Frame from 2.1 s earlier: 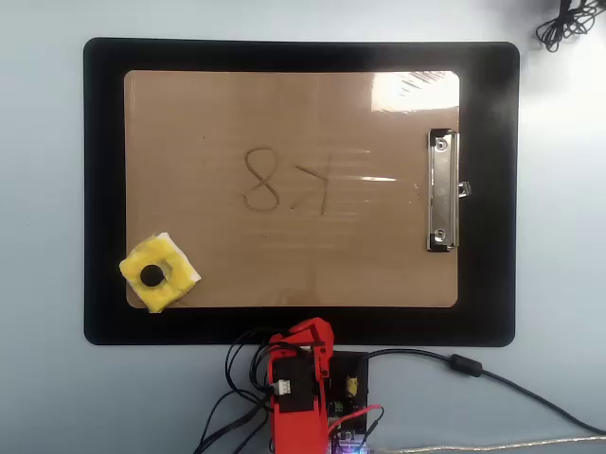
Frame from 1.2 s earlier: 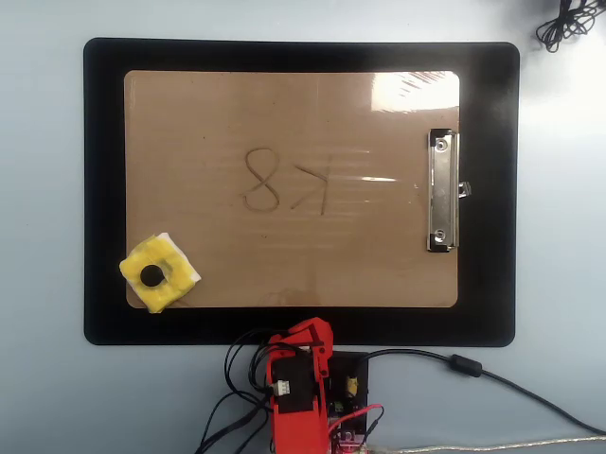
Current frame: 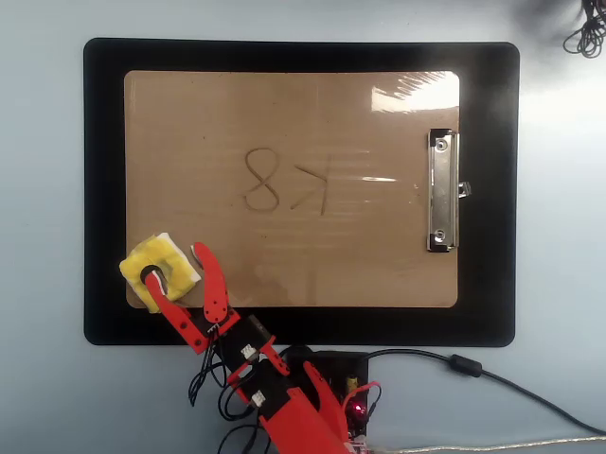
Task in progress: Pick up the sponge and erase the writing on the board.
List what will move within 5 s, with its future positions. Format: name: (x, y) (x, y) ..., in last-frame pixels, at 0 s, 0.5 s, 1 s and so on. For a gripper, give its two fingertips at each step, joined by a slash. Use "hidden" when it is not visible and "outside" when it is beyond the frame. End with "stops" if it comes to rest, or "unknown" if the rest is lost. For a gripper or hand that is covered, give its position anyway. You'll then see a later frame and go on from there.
yellow sponge with black knob: (159, 272) (159, 272) (159, 272) (159, 272) (157, 271) (155, 273) (185, 264) (261, 230) (309, 189) (309, 168) (303, 164)
red robot gripper: (150, 272)/(195, 244) (125, 276)/(161, 245) (130, 277)/(163, 246) (137, 281)/(165, 251) (138, 283)/(155, 255) (128, 275)/(146, 251) (155, 256)/(169, 242) (237, 213)/(254, 208) (300, 159)/(317, 159) (304, 135)/(321, 135) (297, 132)/(314, 131)

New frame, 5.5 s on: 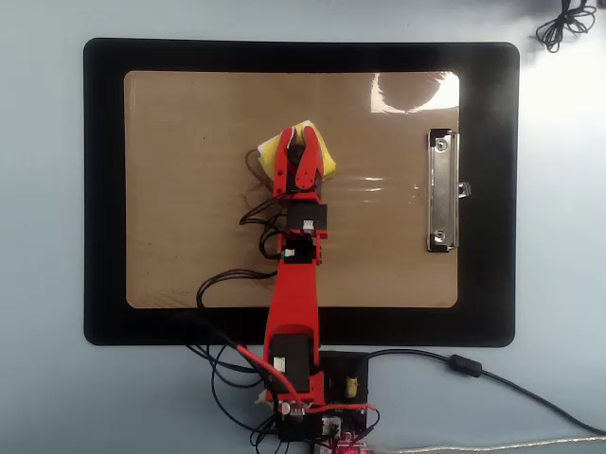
yellow sponge with black knob: (296, 159) (270, 212) (262, 219) (265, 227) (274, 220) (297, 225) (297, 216) (297, 208) (302, 213) (309, 226) (262, 245)
red robot gripper: (290, 129)/(307, 127) (255, 189)/(273, 186) (247, 201)/(264, 197) (253, 206)/(270, 202) (263, 197)/(280, 194) (287, 201)/(304, 200) (288, 193)/(304, 191) (288, 185)/(305, 183) (294, 189)/(310, 189) (303, 203)/(318, 203) (249, 225)/(264, 222)

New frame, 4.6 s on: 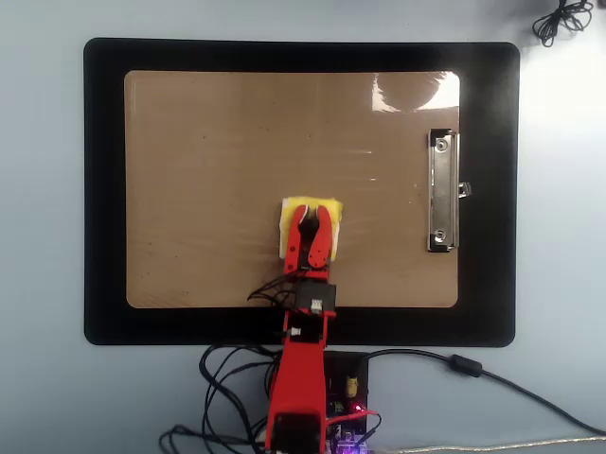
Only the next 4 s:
yellow sponge with black knob: (311, 229) (246, 245) (178, 250) (163, 274) (169, 287) stops
red robot gripper: (305, 205)/(320, 206) (231, 226)/(245, 222) (151, 237)/(165, 227) (133, 266)/(146, 253) (135, 277)/(155, 260) (129, 264)/(169, 237) (269, 268)/(301, 262) (307, 339)/(326, 340) (307, 339)/(326, 340)

